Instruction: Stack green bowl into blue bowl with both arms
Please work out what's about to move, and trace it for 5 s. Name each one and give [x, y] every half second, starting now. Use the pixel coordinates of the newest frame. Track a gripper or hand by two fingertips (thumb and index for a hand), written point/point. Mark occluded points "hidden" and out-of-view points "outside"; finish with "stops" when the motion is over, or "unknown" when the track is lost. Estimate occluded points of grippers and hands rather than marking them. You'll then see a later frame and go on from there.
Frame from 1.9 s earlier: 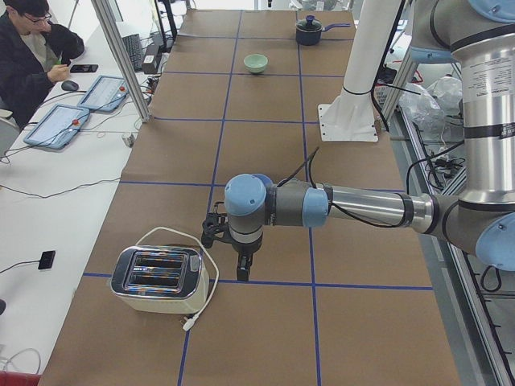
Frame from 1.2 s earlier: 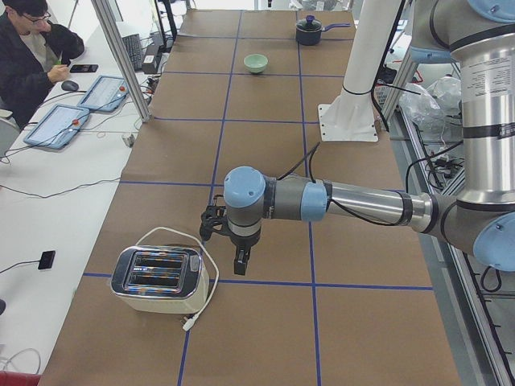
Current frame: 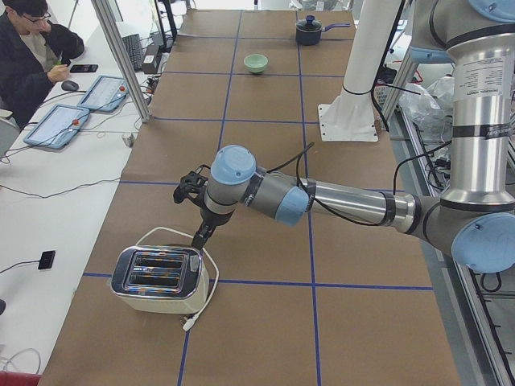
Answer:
blue bowl: hidden hidden hidden [256, 188] [254, 183] [252, 177] [246, 150] [245, 128] [252, 118] [256, 114] [256, 114]
robot's left gripper: [198, 245]/[215, 221] [209, 232]/[223, 209] [236, 220]/[243, 197] [245, 210]/[249, 191] [249, 206]/[252, 195] [250, 192]/[250, 191] [241, 160]/[242, 159] [247, 130]/[247, 129] [253, 124]/[253, 123] [253, 126]/[254, 122] [246, 125]/[251, 111]
robot's right gripper: [255, 6]/outside [252, 10]/[250, 4] [251, 21]/[250, 14] stops

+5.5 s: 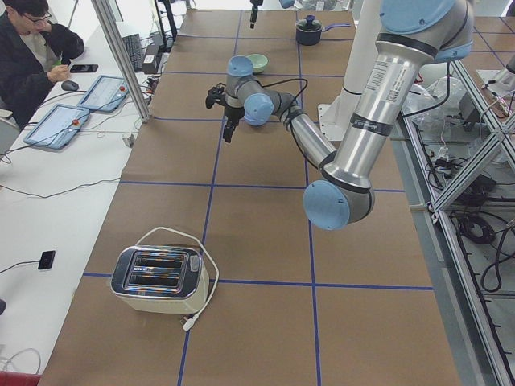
green bowl: [256, 64] [256, 64] [256, 64] [256, 64] [251, 63] [247, 62] [247, 71] [251, 89] [255, 106] [255, 109] [256, 111]
green-handled reacher stick: [68, 29] [67, 33] [65, 37] [63, 42] [62, 42] [61, 43] [58, 43] [53, 43] [49, 43] [55, 43] [62, 43]
hand on the left: [66, 66]/[69, 71] [60, 66]/[64, 72] [54, 67]/[58, 73] [48, 68]/[53, 74] [42, 71]/[49, 78] [37, 75]/[45, 81] [31, 71]/[41, 76] [26, 59]/[38, 63] [21, 49]/[35, 52] [33, 62]/[43, 66] [45, 76]/[51, 80]
robot's left gripper: [222, 151]/[231, 135] [202, 220]/[219, 199] [215, 276]/[229, 248] [227, 290]/[240, 262] [230, 293]/[242, 264] [233, 293]/[240, 263] stops
robot's right gripper: [252, 33]/[252, 27] [255, 52]/[256, 45] [261, 60]/[260, 52] [261, 61]/[260, 57] [258, 58]/[258, 58] [251, 57]/[251, 56] [247, 66]/[247, 65] [254, 90]/[254, 89] [258, 100]/[258, 99] [258, 103]/[258, 102] [259, 104]/[259, 104]

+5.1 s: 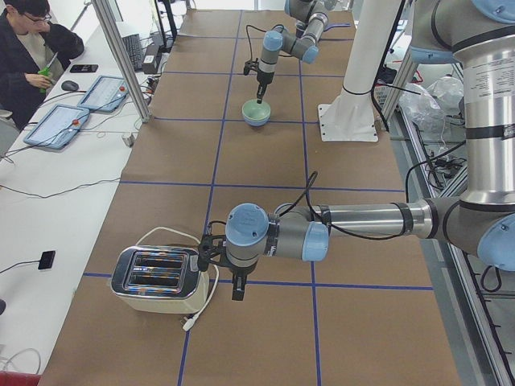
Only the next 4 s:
hand on the left: [47, 77]/[52, 81] [50, 75]/[56, 80] [52, 74]/[58, 79] [55, 74]/[60, 78] stops
robot's left gripper: [237, 293]/[241, 262] [237, 293]/[241, 262] [237, 291]/[240, 260] [242, 282]/[241, 253] [242, 283]/[245, 254] [244, 284]/[249, 256] stops
robot's right gripper: [259, 104]/[259, 104] [257, 105]/[259, 102] [240, 89]/[244, 80] [224, 55]/[226, 47] [232, 26]/[231, 18] [250, 11]/[248, 3] [261, 12]/[259, 4] stops

